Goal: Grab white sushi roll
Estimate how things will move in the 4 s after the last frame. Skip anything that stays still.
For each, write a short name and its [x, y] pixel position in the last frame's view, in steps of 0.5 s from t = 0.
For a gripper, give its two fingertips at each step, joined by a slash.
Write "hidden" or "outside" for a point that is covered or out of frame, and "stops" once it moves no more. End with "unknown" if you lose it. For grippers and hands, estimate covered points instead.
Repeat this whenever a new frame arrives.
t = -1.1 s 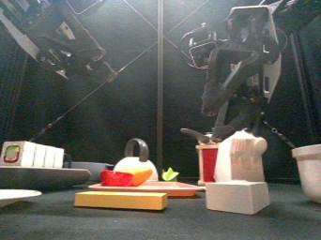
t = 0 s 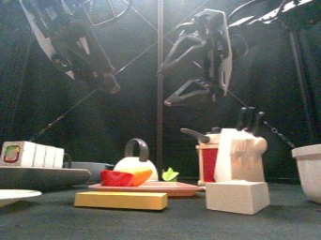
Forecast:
left gripper: [119, 90]/[114, 93] [92, 100]/[90, 101] [65, 110]/[67, 110] [42, 121]/[48, 120] [35, 132]/[49, 132] [28, 143]/[50, 144] [16, 155]/[44, 158] [19, 157]/[42, 160] [24, 158]/[40, 160]
right gripper: [160, 75]/[166, 104] [160, 80]/[167, 107] [161, 85]/[169, 110] [165, 87]/[172, 110] [181, 76]/[183, 101] [198, 65]/[193, 93] [206, 68]/[199, 96] stops

